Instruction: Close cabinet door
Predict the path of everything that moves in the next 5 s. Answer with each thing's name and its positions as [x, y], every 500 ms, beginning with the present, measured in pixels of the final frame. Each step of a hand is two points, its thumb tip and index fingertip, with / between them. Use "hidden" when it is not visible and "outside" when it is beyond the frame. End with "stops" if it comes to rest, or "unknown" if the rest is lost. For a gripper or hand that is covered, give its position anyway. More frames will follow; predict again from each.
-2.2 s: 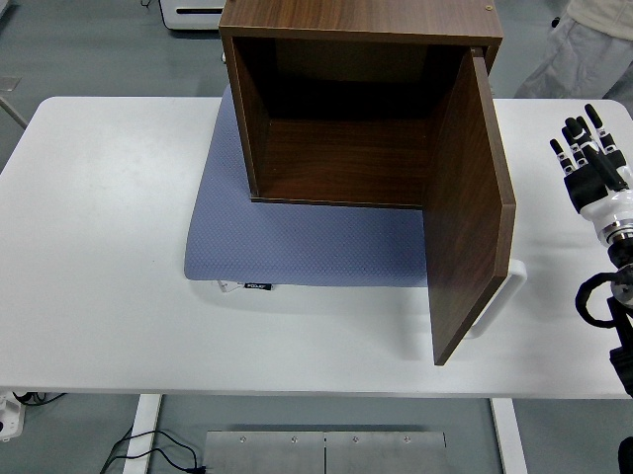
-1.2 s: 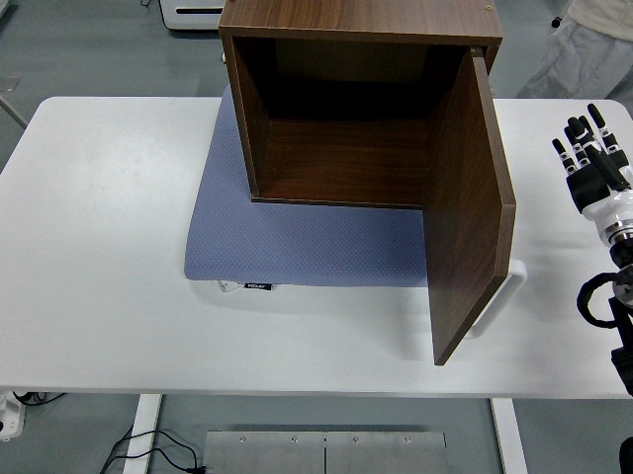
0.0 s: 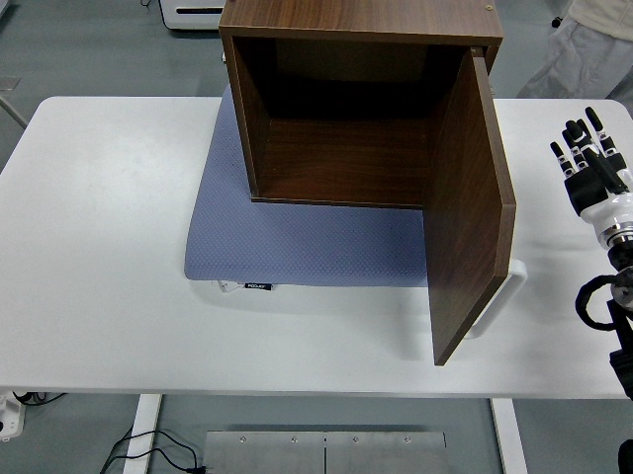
black and white robot hand: [570, 122]/[589, 109] [573, 129]/[592, 115] [589, 148]/[607, 131] [619, 173]/[631, 161] [631, 200]/[631, 181] outside outside [617, 309]/[617, 249] [576, 316]/[574, 253] [541, 330]/[535, 263] [511, 334]/[507, 267]

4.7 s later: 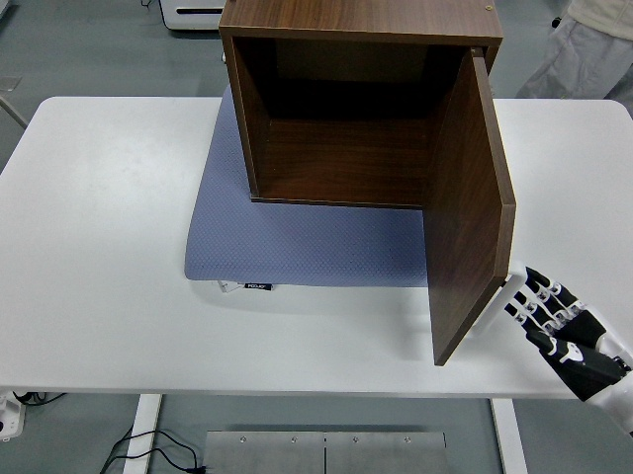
wooden cabinet door with white handle: [467, 208] [467, 208] [456, 206] [431, 202] [410, 195] [397, 187] [378, 174] [365, 160] [358, 149] [355, 139] [355, 129]
black and white robot hand: [528, 335]/[518, 265] [498, 333]/[497, 269] [471, 325]/[471, 262] [447, 313]/[433, 246] [432, 302]/[410, 237] [420, 292]/[397, 226] [400, 275]/[377, 212] [381, 265]/[359, 203] [365, 254]/[339, 191] [340, 236]/[314, 175] [320, 199]/[298, 142]

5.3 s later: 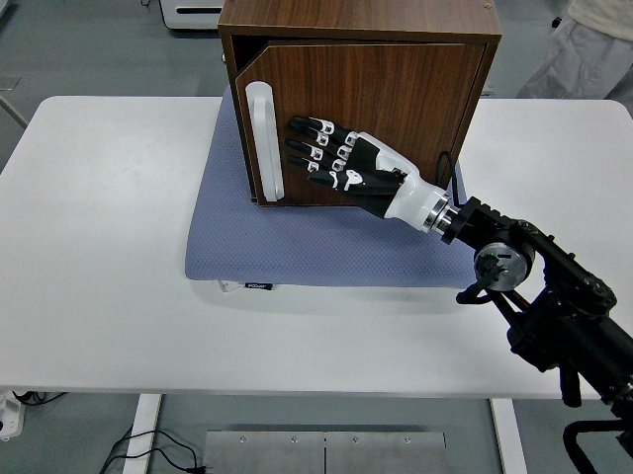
black and white robot hand: [310, 177]/[290, 122] [328, 147]/[315, 95] [361, 155]/[347, 101] [418, 190]/[400, 129] [482, 207]/[468, 146] [545, 207]/[537, 152] [545, 180]/[546, 136] [536, 146]/[541, 119] [534, 134]/[537, 117] [517, 131]/[520, 112] [494, 137]/[496, 113]

